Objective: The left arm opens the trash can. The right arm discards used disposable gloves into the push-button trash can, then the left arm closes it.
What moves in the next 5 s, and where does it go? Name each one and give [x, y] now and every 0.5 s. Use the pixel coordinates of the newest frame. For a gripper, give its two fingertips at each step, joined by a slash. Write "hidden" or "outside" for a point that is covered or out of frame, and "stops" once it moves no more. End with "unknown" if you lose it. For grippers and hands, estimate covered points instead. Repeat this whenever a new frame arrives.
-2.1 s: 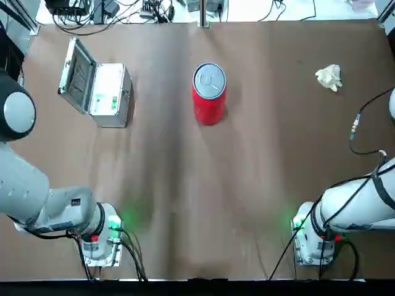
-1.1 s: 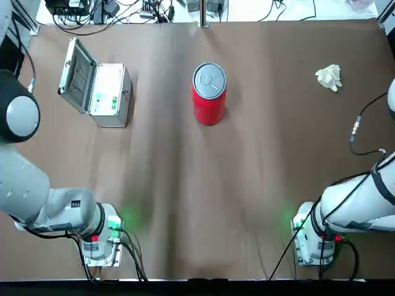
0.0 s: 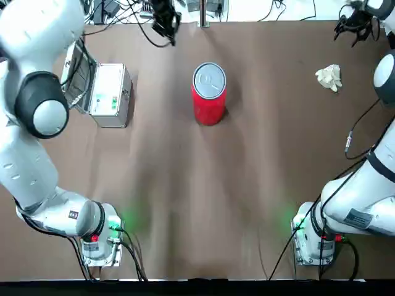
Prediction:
crumpled white disposable gloves: [330, 77] [330, 77] [330, 77] [330, 77] [330, 78] [331, 79] [332, 79] [331, 75] [325, 61] [312, 47] [277, 45]
left gripper: [172, 46]/[175, 44] [198, 65]/[201, 64] [211, 68]/[214, 68] [213, 74]/[215, 73] [214, 79]/[217, 78] [215, 79]/[217, 79] [212, 72]/[214, 72] [198, 59]/[203, 58] [172, 43]/[185, 40] [141, 29]/[162, 24] [104, 18]/[129, 19]
right gripper: [335, 40]/[352, 47] [328, 59]/[345, 66] [323, 70]/[339, 76] [323, 72]/[338, 78] [323, 75]/[337, 80] [326, 75]/[334, 79] [329, 76]/[334, 77] [328, 71]/[332, 72] [322, 55]/[326, 57] [309, 41]/[313, 43] [275, 38]/[278, 40]

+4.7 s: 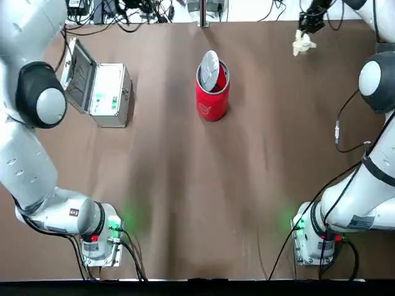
crumpled white disposable gloves: [303, 43] [266, 46] [252, 45] [242, 47] [232, 55] [226, 64] [224, 69] [223, 74] [222, 76] hidden hidden
left gripper: [128, 26]/[150, 19] [94, 15]/[120, 18] outside outside outside outside outside outside outside outside outside
right gripper: [301, 36]/[304, 38] [263, 39]/[267, 41] [251, 38]/[255, 40] [241, 40]/[245, 42] [231, 48]/[235, 50] [224, 57]/[227, 59] [221, 62]/[225, 65] [220, 67]/[224, 69] [218, 66]/[225, 72] [216, 64]/[224, 72] [227, 57]/[234, 65]

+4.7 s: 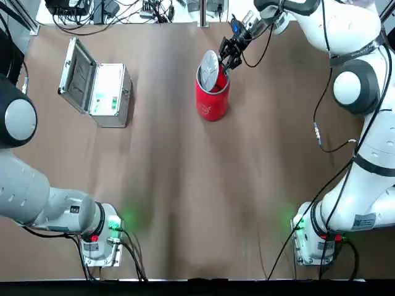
left gripper: outside outside outside outside [157, 35]/[160, 35] [180, 41]/[183, 40] [208, 50]/[210, 50] [213, 54]/[216, 54] [215, 61]/[217, 60] [216, 68]/[219, 67] [218, 74]/[221, 73]
right gripper: [215, 63]/[223, 72] [236, 52]/[243, 59] [257, 41]/[264, 47] [282, 26]/[292, 30] [306, 10]/[324, 12] outside outside outside outside outside outside

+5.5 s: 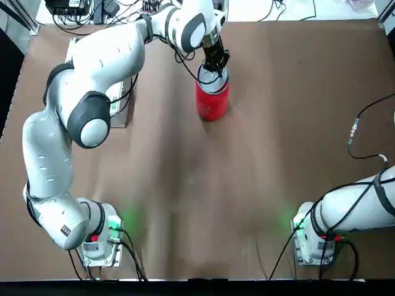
left gripper: [219, 76]/[222, 76] [219, 79]/[222, 78] [219, 80]/[222, 79] [220, 80]/[222, 79] [220, 79]/[222, 79] [220, 78]/[222, 78] [219, 77]/[222, 76] [216, 71]/[219, 70] [174, 50]/[177, 49] [133, 30]/[135, 29] [107, 17]/[110, 16]

